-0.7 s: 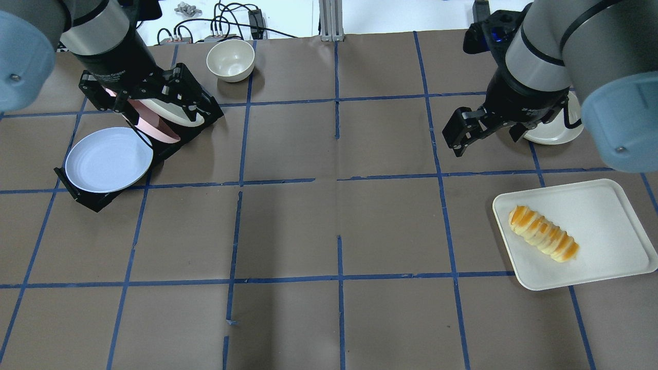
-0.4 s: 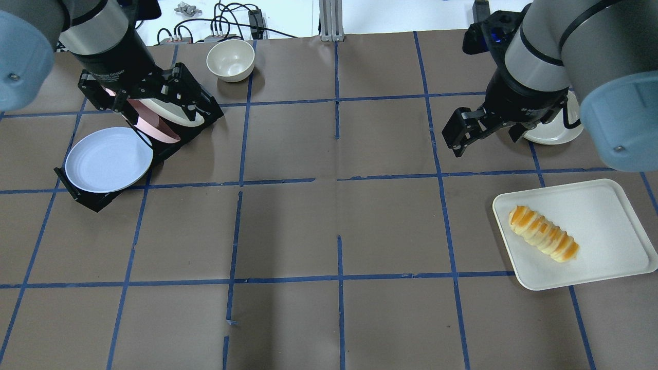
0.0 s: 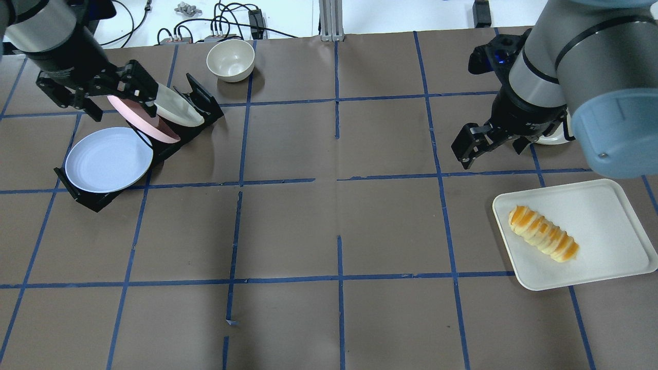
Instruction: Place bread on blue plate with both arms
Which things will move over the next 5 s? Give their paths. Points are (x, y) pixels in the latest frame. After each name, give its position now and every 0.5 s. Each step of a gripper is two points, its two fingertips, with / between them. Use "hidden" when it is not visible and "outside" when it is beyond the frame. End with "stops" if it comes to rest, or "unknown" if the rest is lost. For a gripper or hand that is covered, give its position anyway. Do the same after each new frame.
blue plate: (109, 159) (109, 159) (109, 159) (109, 159) (110, 159) (111, 158) (108, 158) (104, 158) (95, 159) (71, 165) (86, 174)
golden bread roll: (544, 233) (544, 233) (544, 233) (544, 233) (551, 225) (554, 204) (535, 188) (511, 177) (492, 169) stops
robot's left gripper: (102, 118)/(152, 114) (44, 125)/(83, 122) (32, 143)/(60, 140) (57, 156)/(80, 152) (75, 164)/(93, 159) (87, 160)/(92, 158) (76, 150)/(80, 149) (78, 154)/(79, 154) (66, 155)/(67, 155) (36, 157)/(37, 156) (43, 165)/(44, 165)
robot's right gripper: (467, 163)/(516, 150) (520, 194)/(559, 178) (524, 221)/(556, 202) (521, 233)/(549, 216) (531, 226)/(545, 220) (542, 195)/(547, 194) (507, 146)/(513, 146) (477, 149)/(482, 148) stops

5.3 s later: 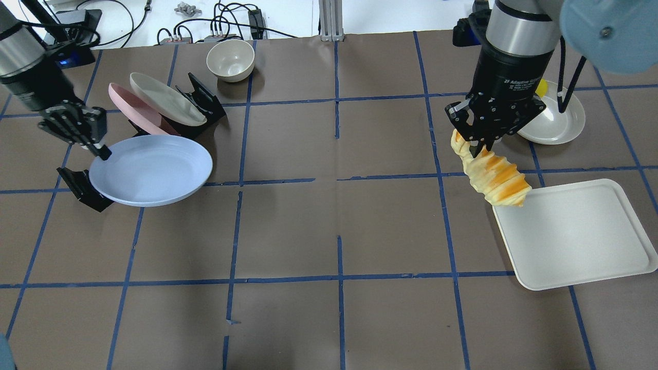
blue plate: (151, 171) (240, 160) (302, 154) (332, 158) (334, 165) (332, 172) (330, 178) stops
golden bread roll: (491, 172) (480, 167) (452, 155) (412, 148) (382, 153) (355, 161) (334, 167) (331, 166) stops
robot's left gripper: (108, 158)/(110, 158) (207, 151)/(209, 150) (267, 149)/(269, 148) (295, 154)/(297, 154) (293, 156)/(305, 154) (233, 136)/(270, 127) (167, 137)/(212, 129) (132, 133)/(185, 128) (127, 128)/(180, 125) stops
robot's right gripper: (475, 154)/(481, 154) (474, 154)/(481, 153) (449, 138)/(456, 136) (398, 132)/(405, 131) (373, 134)/(378, 132) (351, 141)/(357, 140) (323, 155)/(331, 153) (316, 153)/(342, 146) (334, 120)/(371, 113) (398, 103)/(444, 97) (446, 140)/(497, 133)

